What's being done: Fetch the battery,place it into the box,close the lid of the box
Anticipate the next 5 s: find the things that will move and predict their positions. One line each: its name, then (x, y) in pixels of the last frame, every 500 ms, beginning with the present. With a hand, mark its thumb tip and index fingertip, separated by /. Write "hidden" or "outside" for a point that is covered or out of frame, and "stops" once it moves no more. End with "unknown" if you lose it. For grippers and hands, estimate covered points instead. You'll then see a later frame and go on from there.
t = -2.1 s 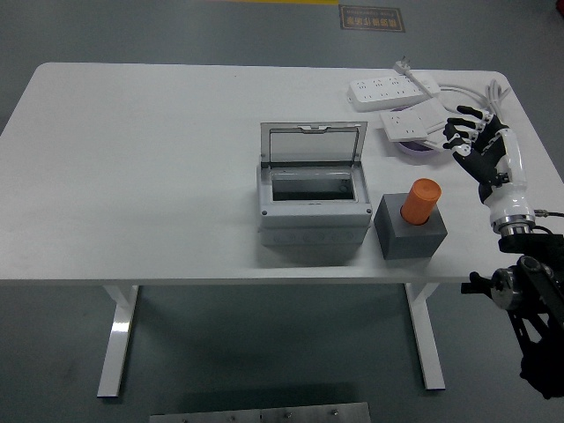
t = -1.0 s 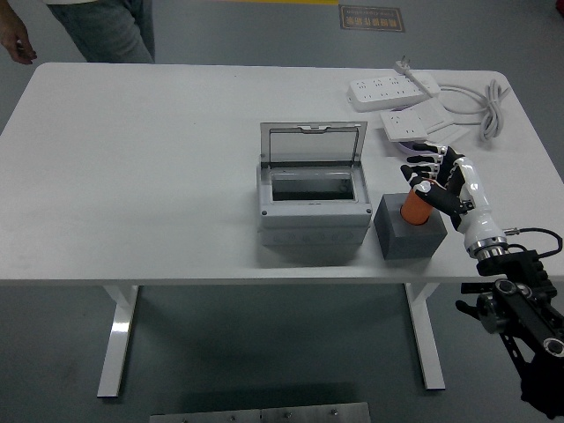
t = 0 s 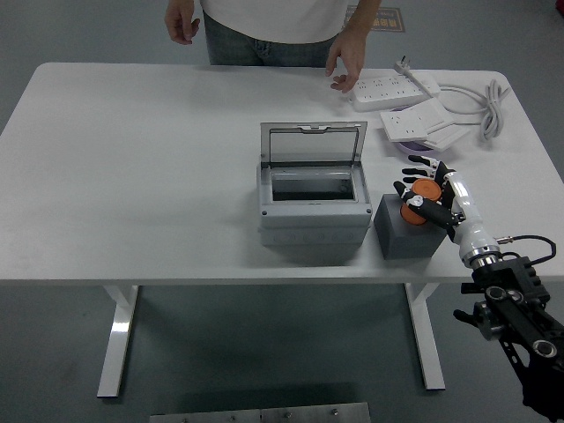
orange cylindrical battery: (420, 202) (420, 202) (422, 202) (426, 203) (428, 198) (429, 168) (413, 152) (374, 160) (331, 163) (314, 172) (316, 175)
black and white robot hand: (396, 184)/(409, 158) (398, 186)/(408, 163) (405, 186)/(409, 175) (408, 188)/(411, 177) (411, 182)/(413, 168) (410, 154)/(409, 139) (384, 145)/(382, 133) (345, 160)/(341, 149) (301, 164)/(297, 155) (283, 176)/(278, 167) (285, 182)/(281, 173)
human hand on the left: (189, 39)/(189, 43) (272, 95)/(270, 110) (289, 119)/(287, 149) (291, 125)/(289, 156) stops
human hand on the right: (328, 74)/(334, 80) (314, 109)/(318, 129) (309, 124)/(317, 152) (311, 117)/(317, 156) (313, 112)/(316, 156) stops

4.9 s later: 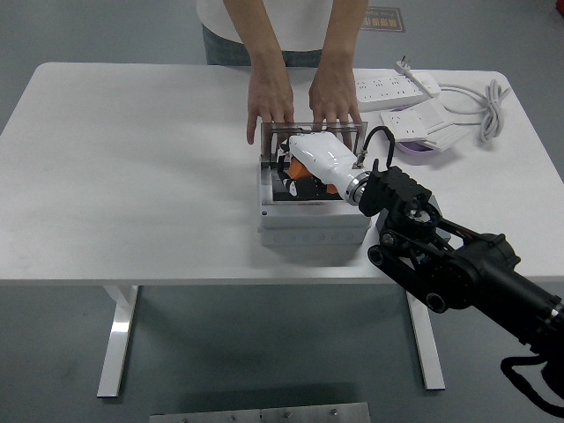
orange cylindrical battery: (316, 174) (317, 178) (320, 180) (322, 185) (334, 187) (340, 189) (316, 190) (292, 197) stops
black and white robot hand: (285, 180)/(280, 171) (287, 186)/(282, 177) (288, 185)/(282, 176) (284, 181)/(281, 173) (284, 180)/(277, 168) (287, 177)/(280, 163) (293, 171)/(288, 159) (303, 164)/(308, 159) (314, 113)/(322, 108) (319, 68)/(327, 64) (309, 68)/(323, 58)
human hand on the right: (312, 112)/(317, 156) (312, 112)/(317, 156) (312, 112)/(317, 156) (312, 112)/(317, 156) (312, 112)/(317, 156) (332, 114)/(339, 124) (356, 197)/(393, 212) (335, 111)/(340, 125) (307, 129)/(314, 155) (309, 126)/(315, 156) (312, 125)/(315, 156)

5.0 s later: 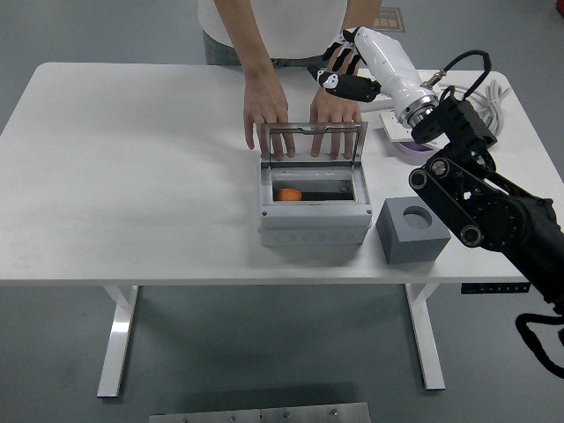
transparent box lid: (313, 144) (313, 144) (313, 144) (313, 145) (313, 148) (313, 152) (313, 155) (313, 158) (313, 161) (314, 163) (318, 191)
black and white robot hand: (309, 68)/(323, 58) (304, 84)/(318, 78) (300, 107)/(316, 100) (296, 130)/(311, 122) (296, 130)/(311, 122) (297, 134)/(312, 128) (296, 140)/(313, 137) (298, 143)/(319, 144) (301, 143)/(327, 145) (303, 147)/(330, 148) (305, 149)/(330, 150)

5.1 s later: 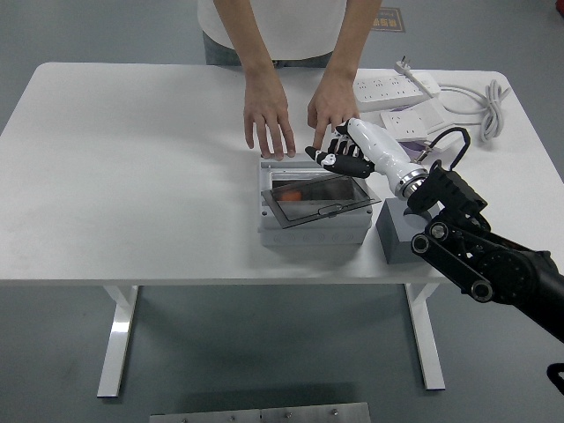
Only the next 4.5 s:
black and white robot hand: (306, 149)/(330, 151) (332, 126)/(355, 129) (410, 97)/(414, 95) (490, 92)/(468, 83) (537, 72)/(508, 71) (562, 63)/(525, 54) (562, 52)/(555, 34) (562, 58)/(559, 35) (562, 72)/(533, 65) (526, 103)/(513, 70)
human hand on the left: (287, 125)/(292, 156) (281, 103)/(280, 131) (137, 52)/(120, 61) (69, 45)/(55, 47) outside outside outside outside outside outside
human hand on the right: (311, 126)/(315, 156) (310, 126)/(315, 155) (302, 123)/(309, 144) outside outside outside outside outside outside outside

